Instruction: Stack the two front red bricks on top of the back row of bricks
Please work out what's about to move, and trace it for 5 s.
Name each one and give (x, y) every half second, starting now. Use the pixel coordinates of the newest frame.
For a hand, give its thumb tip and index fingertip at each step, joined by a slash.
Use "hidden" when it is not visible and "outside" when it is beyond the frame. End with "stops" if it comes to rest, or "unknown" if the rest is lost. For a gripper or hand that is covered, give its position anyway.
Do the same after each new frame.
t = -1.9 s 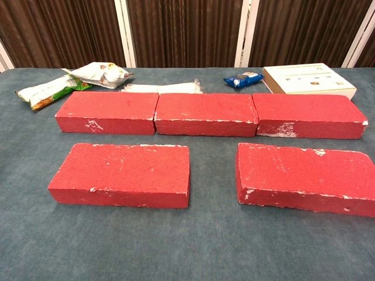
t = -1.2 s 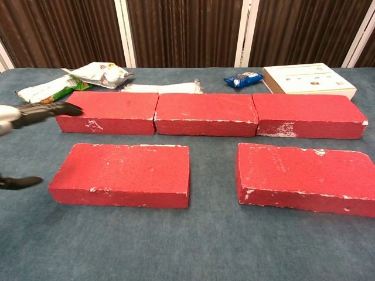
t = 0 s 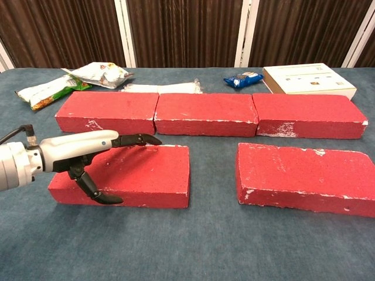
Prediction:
red brick: (122, 175) (122, 175) (118, 173) (131, 121) (142, 94) (152, 88) (155, 93) (154, 96) stops
left robot hand: (122, 201)/(162, 143) (115, 201)/(153, 148) (110, 196)/(146, 140) (125, 143)/(157, 89) (137, 111)/(163, 66) (147, 103)/(172, 61) (150, 107)/(176, 65) (148, 109)/(175, 71) (146, 109)/(173, 73) (146, 107)/(175, 67) (62, 149)/(94, 102)

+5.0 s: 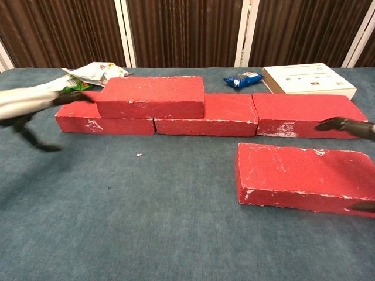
red brick: (311, 179) (311, 179) (310, 182) (309, 174) (287, 94) (287, 60) (278, 86) (268, 94) (263, 98) stops
left robot hand: (62, 149)/(94, 102) (0, 156)/(26, 107) (0, 148)/(18, 99) (0, 149)/(18, 100) (0, 146)/(9, 97) (0, 150)/(11, 102) (0, 152)/(10, 104) (0, 153)/(10, 106) (0, 148)/(4, 99) (0, 145)/(2, 96) (0, 145)/(1, 96)
right robot hand: (350, 207)/(315, 128) (306, 211)/(277, 144) (293, 208)/(268, 145) (288, 196)/(267, 138) (268, 117)/(248, 63) (271, 80)/(250, 38) (264, 103)/(244, 64) (255, 110)/(235, 73) (248, 114)/(229, 76) (247, 114)/(227, 72) (248, 112)/(229, 71)

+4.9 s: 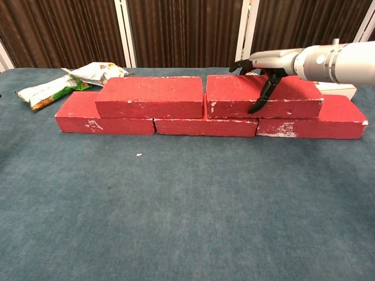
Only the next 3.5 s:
red brick: (151, 97) (151, 97) (151, 97) (151, 97) (151, 97) (148, 97) (144, 97) (143, 97)
red brick: (264, 97) (263, 97) (262, 98) (262, 98) (262, 98) (257, 97) (251, 97) (250, 97)
right robot hand: (248, 112)/(229, 71) (248, 113)/(229, 73) (249, 112)/(230, 72) (270, 95)/(254, 53) (317, 91)/(310, 48) (313, 107)/(304, 65) (310, 106)/(302, 64) (355, 117)/(343, 56)

